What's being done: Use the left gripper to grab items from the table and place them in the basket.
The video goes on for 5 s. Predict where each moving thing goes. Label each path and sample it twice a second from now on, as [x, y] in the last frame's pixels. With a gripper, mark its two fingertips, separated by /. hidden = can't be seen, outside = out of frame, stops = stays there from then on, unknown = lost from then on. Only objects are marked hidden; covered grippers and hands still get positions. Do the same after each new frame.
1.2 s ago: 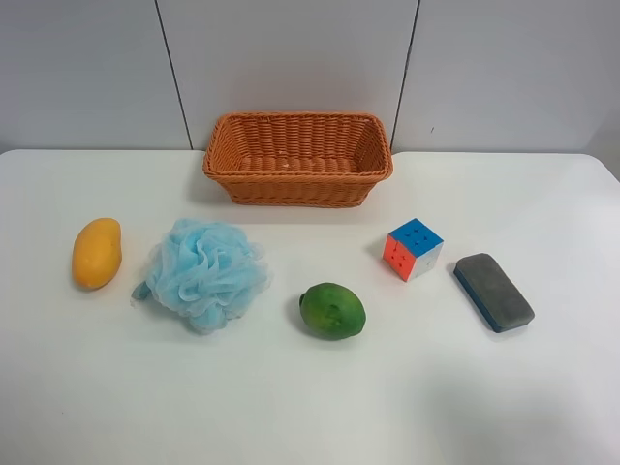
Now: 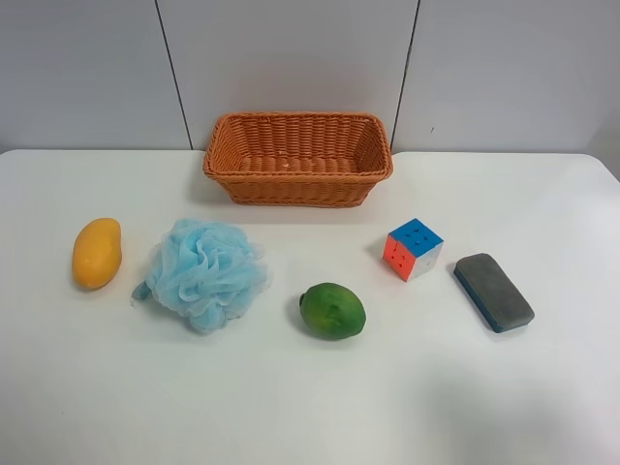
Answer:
blue bath loofah: [203, 274] [203, 274] [203, 274] [203, 274] [205, 276] [212, 281] [215, 275] [212, 245] [217, 184] [245, 122] [284, 99]
black robot gripper: outside outside outside outside [149, 264]/[232, 259] [167, 277]/[245, 276] [190, 271]/[230, 269] [180, 240]/[221, 237] [178, 178]/[221, 174] [209, 114]/[249, 111] [255, 92]/[288, 91]

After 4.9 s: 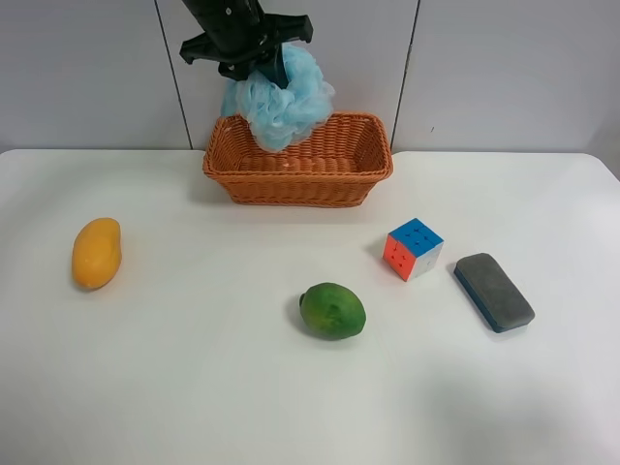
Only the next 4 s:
blue bath loofah: [281, 95] [295, 124] [295, 131] [295, 138] [294, 143] stops
black robot gripper: [251, 88]/[285, 87] [271, 117]/[299, 116] [248, 100]/[294, 99] [226, 84]/[288, 83] [184, 70]/[263, 72] [72, 70]/[165, 84] outside outside outside

